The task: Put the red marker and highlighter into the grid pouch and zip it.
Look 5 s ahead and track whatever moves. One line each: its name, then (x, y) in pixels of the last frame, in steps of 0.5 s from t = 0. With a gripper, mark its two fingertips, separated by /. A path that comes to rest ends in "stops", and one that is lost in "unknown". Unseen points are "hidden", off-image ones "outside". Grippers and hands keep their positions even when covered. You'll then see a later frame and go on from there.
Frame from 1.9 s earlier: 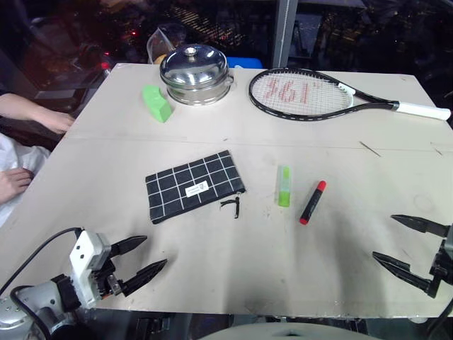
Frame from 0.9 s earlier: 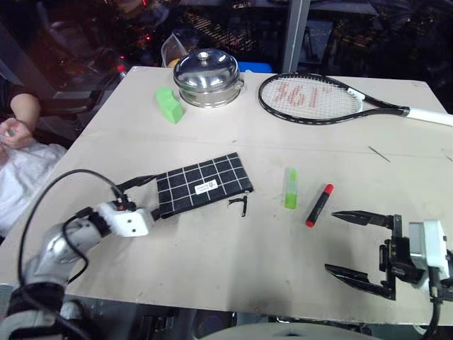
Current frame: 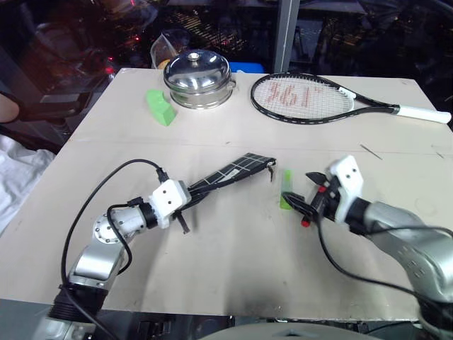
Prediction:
black grid pouch: (231, 174) (236, 177) (241, 178) (248, 177) (260, 173) (270, 165) (266, 160) (261, 164) (253, 166) (231, 153) (228, 152)
green highlighter: (286, 189) (285, 189) (285, 188) (285, 188) (285, 188) hidden (285, 188) (285, 188) (285, 188) (283, 188) (273, 187)
left gripper: (206, 188)/(210, 193) (214, 191)/(217, 196) (216, 191)/(219, 196) (222, 186)/(225, 190) (240, 179)/(243, 183) (249, 173)/(252, 177) (240, 170)/(243, 175) (235, 172)/(238, 176) (230, 171)/(232, 176) (213, 164)/(215, 168) (208, 164)/(211, 169)
right gripper: (282, 194)/(305, 174) (267, 180)/(273, 174) (267, 179)/(269, 176) (258, 186)/(261, 182) (249, 186)/(251, 183) (246, 189)/(249, 184) (264, 167)/(267, 163) (257, 168)/(259, 163) (245, 179)/(248, 158) (264, 184)/(283, 173) (270, 191)/(281, 186)

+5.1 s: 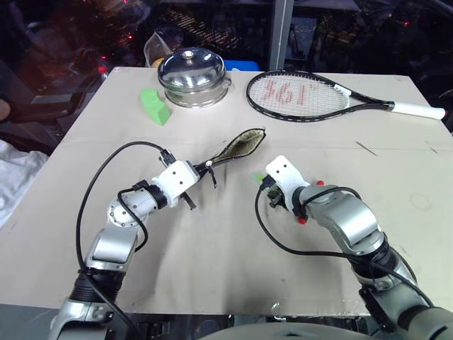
black grid pouch: (228, 152) (230, 156) (239, 157) (248, 160) (250, 164) (249, 169) (251, 168) (250, 155) (249, 152) (256, 158) (257, 163)
green highlighter: (271, 186) (289, 173) (288, 164) (284, 163) (282, 164) (278, 167) (267, 166) (259, 154) (255, 149) (263, 154) hidden
red and black marker: (311, 203) (315, 205) (314, 204) (313, 204) (314, 204) (314, 204) (313, 203) (316, 204) (314, 203) (316, 203) (302, 182)
left gripper: (208, 165)/(211, 169) (209, 168)/(211, 173) (215, 170)/(218, 174) (222, 172)/(224, 176) (226, 177)/(228, 181) (228, 178)/(230, 183) (231, 175)/(233, 179) (226, 166)/(229, 171) (229, 162)/(231, 166) (233, 167)/(236, 171) (236, 171)/(238, 175)
right gripper: (270, 193)/(278, 188) (290, 178)/(296, 172) (291, 168)/(295, 162) (288, 167)/(291, 160) (286, 169)/(287, 161) (280, 171)/(281, 164) (271, 171)/(273, 159) (280, 166)/(290, 129) (301, 203)/(320, 191) (311, 204)/(317, 199) (295, 184)/(298, 179)

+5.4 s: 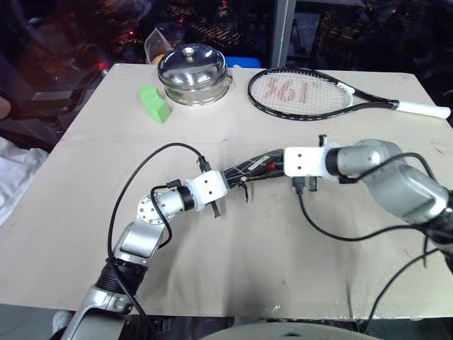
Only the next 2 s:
black grid pouch: (258, 167) (270, 158) (268, 159) (268, 161) (268, 163)
right gripper: (282, 169)/(282, 162) (275, 168)/(284, 143) (247, 188)/(263, 169) (233, 176)/(235, 172) (289, 164)/(291, 160)

